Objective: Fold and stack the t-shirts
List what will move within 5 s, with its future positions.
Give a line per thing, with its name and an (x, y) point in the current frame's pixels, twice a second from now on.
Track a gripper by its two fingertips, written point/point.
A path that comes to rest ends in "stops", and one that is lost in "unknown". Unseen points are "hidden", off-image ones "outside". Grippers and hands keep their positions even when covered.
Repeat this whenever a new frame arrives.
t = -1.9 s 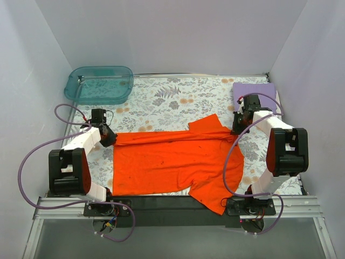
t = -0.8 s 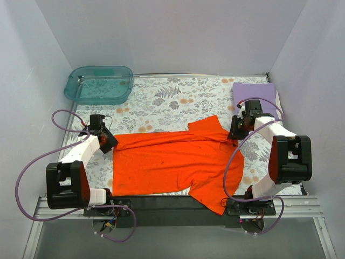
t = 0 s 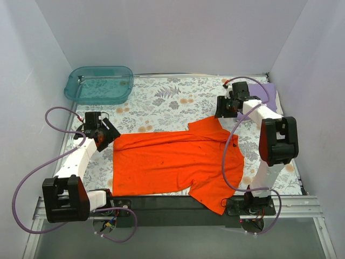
robot's left gripper: (107, 145)/(118, 136) (109, 145)/(120, 136) (110, 144)/(120, 135) (111, 142)/(121, 133) (109, 142)/(119, 133) (109, 141)/(119, 132) (112, 145)/(120, 135) (113, 147)/(120, 137) (114, 150)/(120, 141) stops
robot's right gripper: (215, 117)/(223, 117) (211, 118)/(219, 118) (213, 119)/(213, 119) (212, 121)/(212, 121) (211, 153)/(211, 153) (210, 167)/(211, 167) (209, 156)/(216, 155) (194, 140)/(202, 138) (173, 140)/(179, 136) (172, 141)/(173, 140) (171, 143)/(171, 142)

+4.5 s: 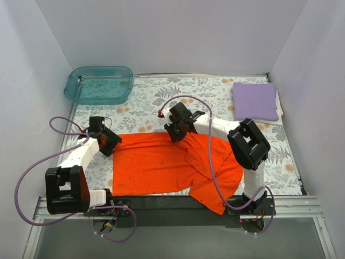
robot's left gripper: (114, 151)/(120, 142) (113, 150)/(120, 142) (114, 151)/(120, 142) (112, 150)/(119, 141) (121, 142)/(128, 135) (121, 149)/(126, 143) (119, 148)/(125, 142) stops
robot's right gripper: (172, 141)/(173, 140) (171, 143)/(172, 143) (174, 149)/(174, 148) (175, 155)/(178, 151) (194, 142)/(202, 138) (223, 145)/(232, 146) (226, 133)/(234, 136) (227, 136)/(233, 140) (230, 136)/(234, 139) (232, 136)/(233, 137) (235, 129)/(236, 129)

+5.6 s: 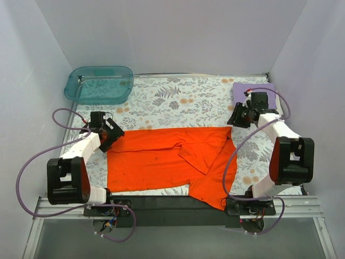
robot's left gripper: (111, 147)/(123, 135) (103, 143)/(116, 132) (103, 148)/(116, 136) (103, 148)/(116, 136) (104, 148)/(116, 136) (104, 148)/(117, 137) (107, 146)/(118, 135) (112, 144)/(121, 135) (109, 144)/(119, 136) (113, 135)/(124, 127) (117, 139)/(127, 132)
robot's right gripper: (227, 123)/(233, 125) (184, 144)/(189, 141) (179, 154)/(182, 151) (178, 154)/(181, 152) (180, 152)/(181, 151) (178, 158)/(179, 156) (189, 145)/(195, 140) (213, 138)/(220, 137) (220, 132)/(227, 132) (222, 126)/(229, 126) (227, 129)/(232, 130)

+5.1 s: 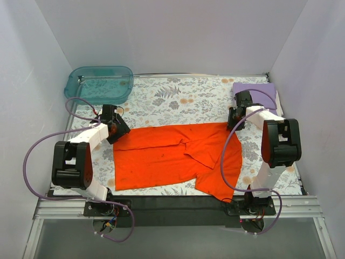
orange t-shirt: (180, 157) (181, 156) (180, 156) (180, 156) (180, 156) (179, 139) stops
robot's left gripper: (117, 140)/(127, 132) (117, 141)/(125, 136) (116, 141)/(127, 134) (116, 138)/(129, 131) (119, 149)/(131, 142) (121, 131)/(133, 124) (109, 136)/(123, 126) (112, 168)/(120, 159) (115, 172)/(121, 162) (119, 167)/(121, 164) (119, 167)/(120, 165)
robot's right gripper: (228, 129)/(232, 130) (232, 127)/(233, 127) (230, 125)/(235, 126) (219, 129)/(226, 130) (214, 142)/(221, 142) (213, 125)/(221, 125) (219, 119)/(233, 119) (225, 134)/(241, 136) (228, 139)/(243, 141) (231, 142)/(245, 145) (233, 150)/(242, 153)

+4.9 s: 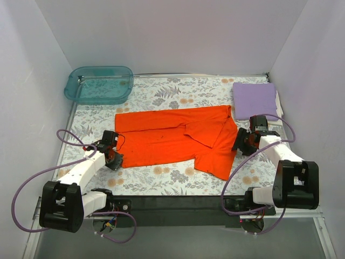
orange t-shirt: (179, 139) (179, 140) (181, 142) (180, 138) (180, 134) (180, 131) (180, 131) (180, 131) (180, 131) (178, 130) (178, 129)
robot's left gripper: (119, 166)/(120, 164) (118, 168)/(119, 166) (113, 161)/(115, 159) (112, 150)/(114, 148) (114, 142)/(115, 140) (115, 140)/(117, 138) (110, 139)/(120, 130) (107, 146)/(119, 135) (107, 151)/(119, 140) (108, 151)/(120, 140) (111, 153)/(122, 142)
robot's right gripper: (233, 149)/(242, 153) (235, 149)/(237, 150) (238, 153)/(239, 153) (238, 136)/(238, 136) (236, 132)/(236, 132) (235, 133)/(236, 134) (232, 130)/(240, 133) (224, 153)/(233, 156) (222, 155)/(226, 156) (222, 131)/(222, 131) (217, 113)/(218, 114)

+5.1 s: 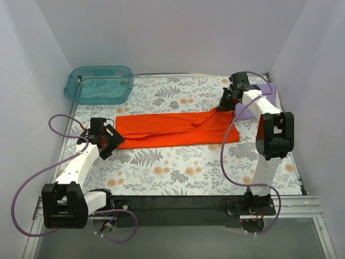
orange t-shirt: (178, 129) (178, 129) (178, 129) (178, 129) (178, 129) (178, 130) (175, 132) (173, 134) (173, 135) (175, 135) (177, 136)
robot's left gripper: (112, 153)/(123, 142) (116, 149)/(123, 142) (131, 144)/(135, 141) (132, 136)/(135, 132) (125, 138)/(130, 132) (121, 146)/(127, 140) (119, 149)/(124, 144) (114, 163)/(120, 156) (114, 152)/(121, 144) (116, 159)/(122, 151) (117, 149)/(125, 139)
robot's right gripper: (217, 110)/(217, 110) (218, 112)/(219, 112) (219, 114)/(220, 115) (219, 115)/(220, 116) (218, 115)/(220, 116) (217, 114)/(224, 116) (226, 138)/(233, 141) (233, 144)/(239, 147) (224, 129)/(229, 133) (229, 133)/(234, 137) (231, 116)/(237, 119)

